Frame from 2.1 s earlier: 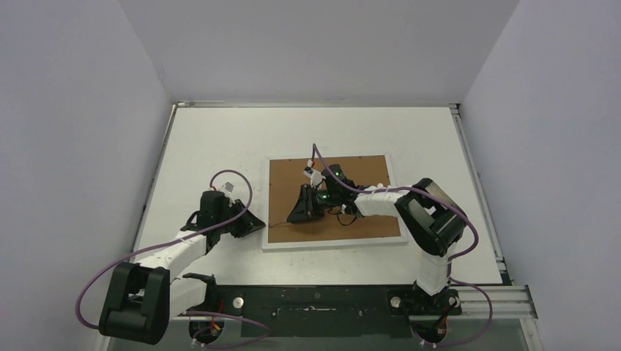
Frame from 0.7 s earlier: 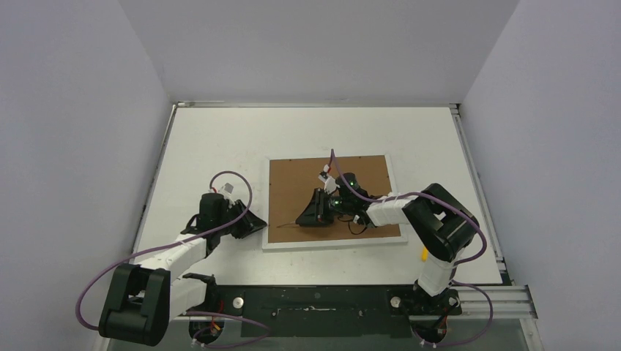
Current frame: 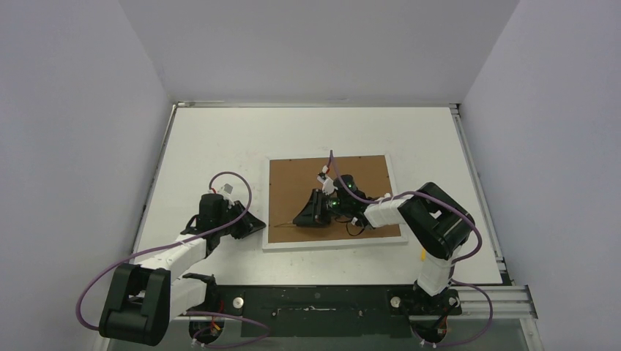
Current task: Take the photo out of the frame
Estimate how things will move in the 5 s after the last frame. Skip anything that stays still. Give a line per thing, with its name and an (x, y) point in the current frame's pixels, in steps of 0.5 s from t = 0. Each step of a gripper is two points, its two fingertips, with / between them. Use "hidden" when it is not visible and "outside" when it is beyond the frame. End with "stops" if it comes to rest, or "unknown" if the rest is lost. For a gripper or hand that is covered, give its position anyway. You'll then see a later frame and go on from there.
thin clear-handled screwdriver: (291, 224) (289, 223) (286, 223) (284, 217) (281, 212) (279, 211) (280, 212) (282, 214) (278, 212) (274, 210) (281, 205)
robot's right gripper: (294, 222)/(296, 223) (292, 221)/(294, 223) (289, 221)/(292, 222) (286, 217)/(289, 217) (280, 211)/(284, 211) (277, 213)/(281, 213) (275, 212)/(279, 211) (283, 213)/(287, 213) (278, 211)/(282, 211) (271, 211)/(275, 210) (279, 213)/(283, 212)

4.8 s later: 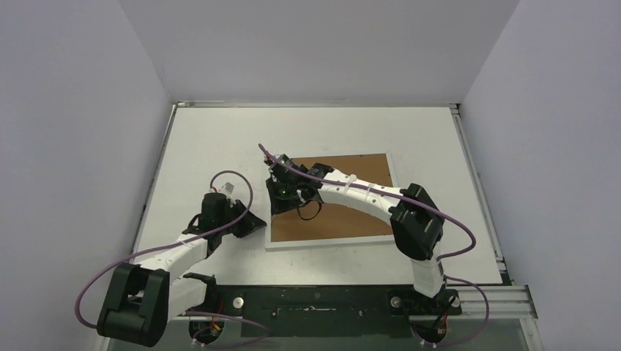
thin clear-handled screwdriver: (273, 211) (298, 191) (308, 177) (301, 182) (292, 183) stops
robot's left gripper: (265, 223)/(265, 222) (259, 214)/(263, 211) (259, 192)/(265, 188) (262, 185)/(267, 183) (266, 184)/(268, 183) (269, 189)/(270, 188) (267, 185)/(270, 183) stops
robot's right gripper: (273, 213)/(277, 212) (306, 193)/(309, 193) (310, 174)/(313, 175) (302, 180)/(304, 180) (295, 180)/(297, 181) stops

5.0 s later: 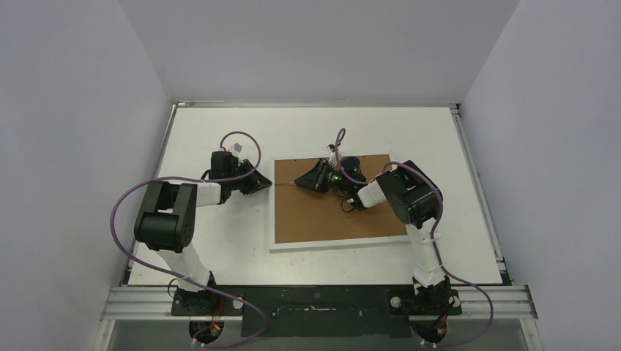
white picture frame with brown backing: (338, 200) (338, 200) (335, 198) (333, 198) (337, 200) (342, 203) (347, 206) stops
thin clear-handled screwdriver: (292, 183) (292, 182) (290, 180) (287, 178) (283, 175) (293, 182) (304, 191) (310, 191) (307, 181) (306, 184) (306, 190)
robot's left gripper: (269, 183)/(271, 182) (269, 183)/(270, 182) (268, 182)/(269, 181) (266, 181)/(268, 180) (268, 185)/(269, 184) (279, 197)/(280, 196) (278, 195)/(280, 194) (282, 195)/(290, 192) (293, 191)/(304, 193) (304, 195)/(305, 195) (302, 203)/(303, 204)
robot's right gripper: (295, 182)/(297, 183) (295, 181)/(296, 182) (292, 179)/(294, 180) (289, 176)/(291, 176) (280, 167)/(282, 167) (276, 175)/(280, 174) (285, 192)/(288, 191) (303, 181)/(306, 182) (299, 174)/(302, 175) (298, 179)/(301, 179) (315, 180)/(328, 180)

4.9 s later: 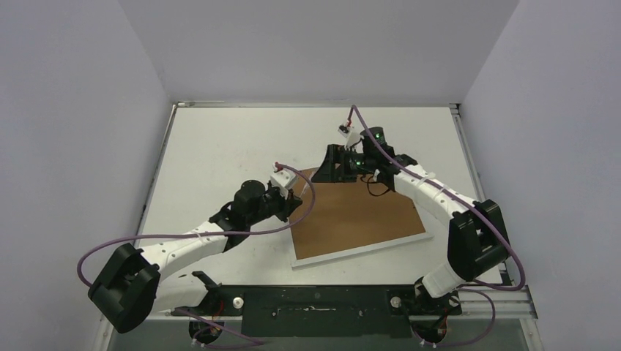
thin clear-handled screwdriver: (306, 188) (312, 203) (317, 205) (316, 200) (308, 195) (302, 193) (302, 193) (300, 193) (300, 193) (299, 190) (293, 184)
robot's left gripper: (301, 200)/(302, 200) (310, 215)/(311, 216) (312, 216)/(312, 217) (299, 199)/(312, 214) (264, 192)/(288, 188) (272, 200)/(279, 197) (272, 203)/(278, 200) (275, 203)/(280, 201) (275, 199)/(278, 197) (279, 197)/(281, 196) (280, 196)/(281, 196)
robot's right gripper: (312, 180)/(326, 180) (313, 204)/(324, 202) (316, 211)/(318, 210) (320, 199)/(322, 199) (309, 189)/(311, 189) (305, 190)/(307, 190) (304, 191)/(306, 191) (303, 191)/(304, 192) (302, 191)/(304, 192) (302, 190)/(304, 190) (293, 181)/(295, 181)

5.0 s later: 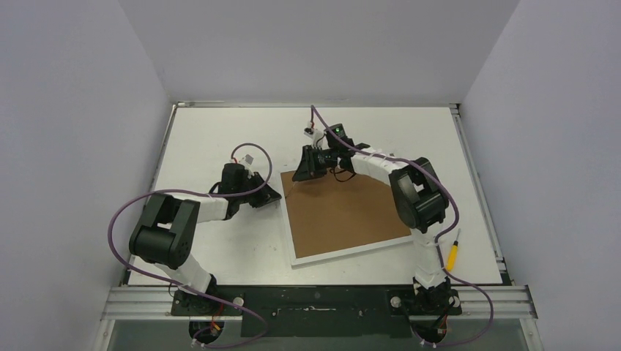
white picture frame with brown backing: (350, 207) (350, 207) (350, 208) (351, 209) (352, 210) (352, 210) (352, 210) (352, 210) (352, 210) (343, 210) (329, 210)
thin clear-handled screwdriver: (293, 184) (290, 184) (286, 183) (289, 186) (311, 184) (341, 178) (372, 183) (389, 191) (393, 193) (392, 196) (379, 199)
robot's left gripper: (280, 196)/(281, 196) (280, 197)/(281, 196) (280, 198)/(281, 197) (280, 200)/(281, 199) (274, 197)/(277, 195) (272, 183)/(284, 183) (275, 165)/(296, 174) (300, 162)/(315, 174) (311, 164)/(319, 171) (310, 168)/(314, 170) (271, 180)/(273, 180)
robot's right gripper: (292, 181)/(295, 180) (286, 180)/(289, 179) (280, 181)/(283, 179) (275, 180)/(279, 178) (310, 174)/(314, 174) (342, 167)/(345, 168) (375, 171)/(379, 173) (394, 181)/(398, 183) (397, 183)/(402, 185) (398, 185)/(403, 187) (371, 188)/(375, 190)

